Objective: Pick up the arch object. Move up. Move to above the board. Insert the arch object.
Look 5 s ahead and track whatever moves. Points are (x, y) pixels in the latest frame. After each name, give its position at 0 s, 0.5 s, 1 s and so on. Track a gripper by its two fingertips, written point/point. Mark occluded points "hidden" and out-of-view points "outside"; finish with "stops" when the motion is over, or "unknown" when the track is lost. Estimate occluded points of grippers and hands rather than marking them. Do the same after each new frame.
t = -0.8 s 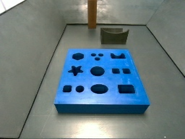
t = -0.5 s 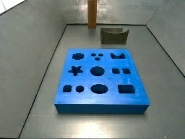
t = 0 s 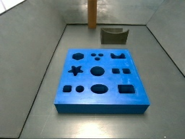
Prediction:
brown arch block: (92, 14) (92, 14) (93, 14) (94, 13) (95, 11) (95, 9) (93, 4) (92, 1) (90, 1) (89, 2) (87, 4)
gripper: outside (103, 1)/(88, 0) (99, 4)/(92, 4) (98, 5)/(92, 4) (99, 4)/(92, 4) outside outside outside outside outside outside

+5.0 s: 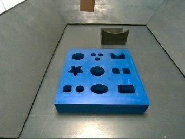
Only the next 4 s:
brown arch block: (87, 4) (86, 6) (89, 8) (92, 9) (103, 12) (113, 20) (120, 28) (124, 34) (118, 36)
blue board with shaped holes: (100, 78) (100, 78) (100, 78) (100, 78) (100, 78) (100, 78) (101, 78) (100, 77) (96, 75)
gripper: outside outside outside outside outside outside (130, 10)/(117, 10) (133, 18)/(121, 18) (125, 22)/(114, 22)

